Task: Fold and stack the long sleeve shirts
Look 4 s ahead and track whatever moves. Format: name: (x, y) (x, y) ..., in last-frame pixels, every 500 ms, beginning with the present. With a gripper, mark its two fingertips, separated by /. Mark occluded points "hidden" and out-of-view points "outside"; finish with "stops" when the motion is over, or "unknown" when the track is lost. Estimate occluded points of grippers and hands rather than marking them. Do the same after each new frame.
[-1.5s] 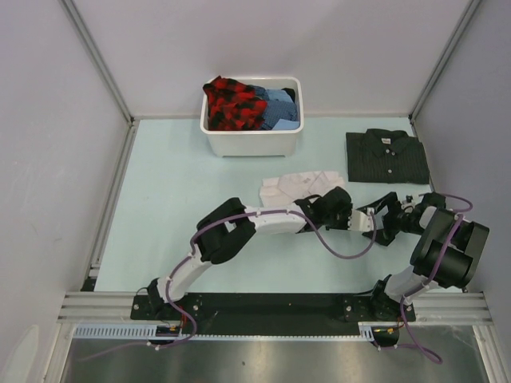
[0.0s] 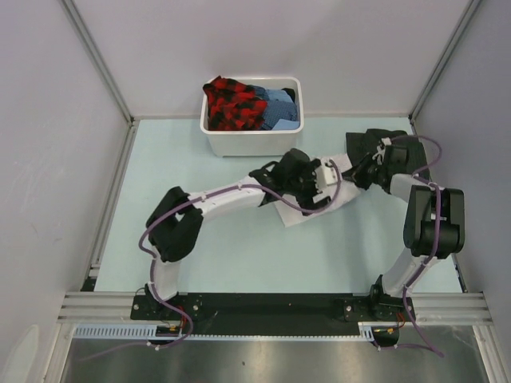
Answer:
folded white shirt: (315, 190) (331, 169) (338, 154) (352, 146) (367, 143) (374, 148) (376, 153) (382, 154) (387, 154)
robot's left gripper: (317, 184)/(323, 209) (282, 182)/(294, 203) (255, 177)/(272, 192) (254, 178)/(271, 194) (253, 180)/(270, 195) (251, 181)/(268, 196) (239, 183)/(255, 198) (234, 186)/(250, 201) (233, 185)/(249, 198)
robot's right gripper: (340, 177)/(340, 177) (355, 158)/(355, 158) (360, 135)/(360, 135) (369, 125)/(369, 125) (382, 122)/(382, 122) (396, 127)/(396, 127) (403, 147)/(403, 147) (412, 153)/(412, 153) (410, 151)/(431, 157)

